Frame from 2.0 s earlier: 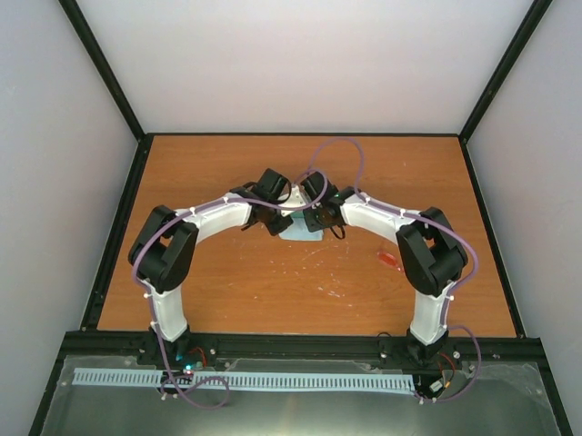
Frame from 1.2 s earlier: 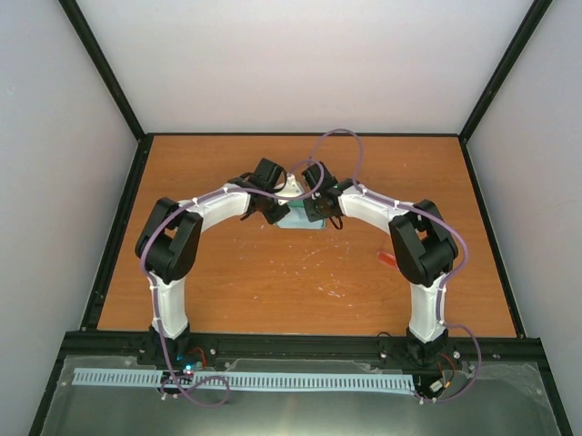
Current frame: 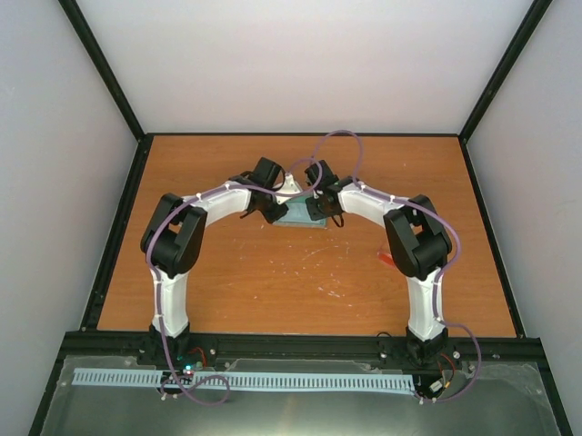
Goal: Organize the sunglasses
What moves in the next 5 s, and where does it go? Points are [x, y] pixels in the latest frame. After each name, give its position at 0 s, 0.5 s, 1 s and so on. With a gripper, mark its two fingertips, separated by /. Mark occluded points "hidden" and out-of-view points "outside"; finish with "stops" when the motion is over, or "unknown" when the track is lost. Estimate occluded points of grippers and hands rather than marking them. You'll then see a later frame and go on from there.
red sunglasses: [403, 262] [403, 262] [403, 262] [403, 262] [403, 262] [403, 262] [400, 260] [386, 243] [344, 199] [319, 194] [314, 187]
robot's left gripper: [277, 205]/[284, 214] [268, 211]/[280, 226] [248, 200]/[264, 215] [238, 197]/[255, 210] [233, 202]/[251, 215] [230, 199]/[248, 212] [228, 199]/[246, 212] [235, 194]/[251, 206] [286, 129]/[291, 136] [314, 157]/[318, 164] [317, 171]/[322, 181]
robot's right gripper: [315, 211]/[325, 208] [321, 212]/[336, 208] [383, 205]/[400, 210] [410, 250]/[419, 266] [405, 264]/[410, 282] [403, 256]/[407, 273] [395, 262]/[396, 268] [397, 245]/[398, 248] [342, 204]/[344, 205] [312, 200]/[314, 201] [310, 187]/[311, 187]

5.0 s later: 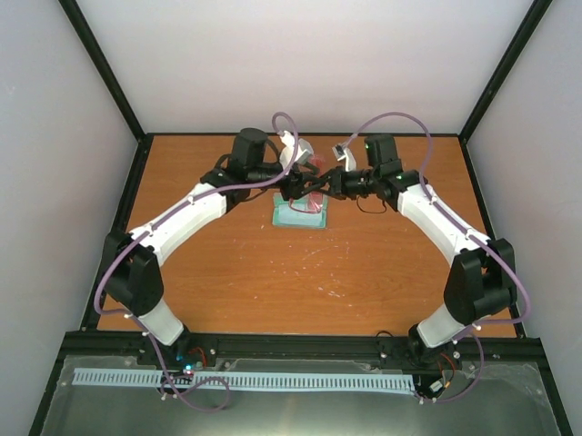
red sunglasses: [314, 187] [321, 185] [311, 174] [300, 179] [297, 192] [313, 197] [330, 195] [337, 199] [333, 203] [321, 207] [312, 212]
robot's left gripper: [316, 170]/[322, 181] [268, 136]/[269, 137] [274, 195]/[275, 196] [287, 198]/[288, 200] [291, 184]/[295, 195] [265, 135]/[268, 139] [270, 173]/[272, 175] [277, 186]/[279, 187] [284, 209]/[286, 210] stops
robot's right gripper: [310, 187]/[312, 187] [319, 190]/[321, 191] [309, 173]/[310, 174] [291, 183]/[293, 184] [289, 194]/[290, 195] [315, 203]/[316, 204] [326, 198]/[328, 200] [335, 202]/[336, 204] [332, 208]/[334, 210] [315, 208]/[316, 210] [304, 217]/[306, 219]

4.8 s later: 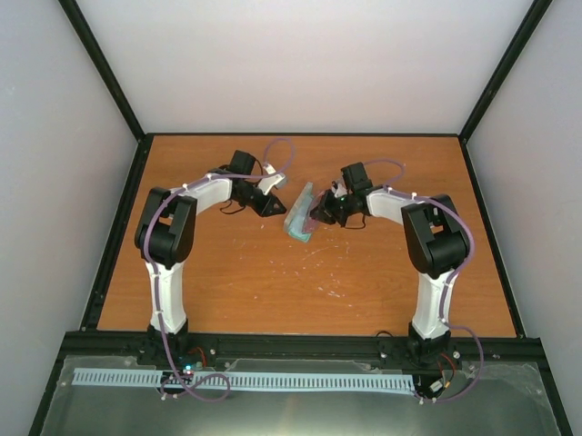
robot's left gripper: [283, 210]/[285, 211] [283, 211]/[285, 213] [283, 210]/[285, 212] [283, 210]/[285, 212] [283, 210]/[285, 212] [283, 210]/[285, 212] [283, 207]/[285, 209] [289, 204]/[291, 206] [302, 209]/[304, 211] [308, 216]/[310, 218] [308, 212]/[313, 218]
robot's right gripper: [310, 215]/[311, 217] [302, 212]/[303, 214] [301, 213]/[303, 214] [300, 212]/[309, 219] [304, 214]/[313, 219] [307, 210]/[318, 217] [329, 220]/[330, 220] [325, 223]/[326, 223] stops

